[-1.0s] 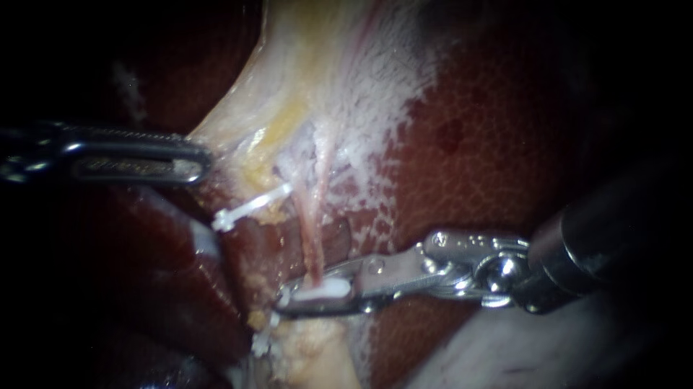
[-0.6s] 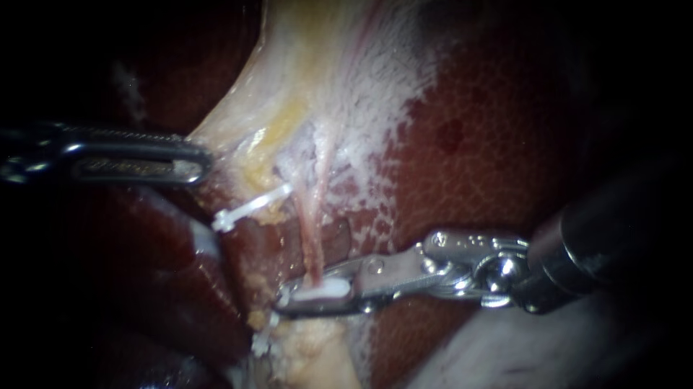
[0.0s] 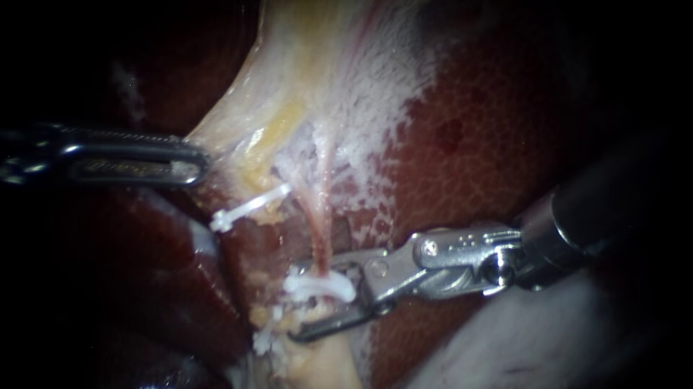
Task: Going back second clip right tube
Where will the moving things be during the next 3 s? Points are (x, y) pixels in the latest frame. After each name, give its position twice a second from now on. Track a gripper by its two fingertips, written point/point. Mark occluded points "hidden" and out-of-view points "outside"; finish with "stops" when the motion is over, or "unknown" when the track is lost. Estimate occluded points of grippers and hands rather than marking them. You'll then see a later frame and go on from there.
white surgical clip: (319, 285) (321, 286) (322, 286) (323, 285) (328, 284) (337, 290) (339, 290)
gallbladder with clipped duct: (300, 104) (298, 103) (296, 103) (296, 102) (297, 102) (310, 107) (314, 107)
left gripper: (205, 157)/(206, 171) (202, 158)/(204, 172) (200, 158)/(201, 172) (202, 158)/(203, 172) (207, 160)/(208, 174) (266, 192)/(264, 205) (277, 194)/(273, 206)
right gripper: (295, 268)/(292, 336) (306, 246)/(307, 318) (353, 231)/(355, 305) (391, 212)/(394, 290) (406, 207)/(409, 287) stops

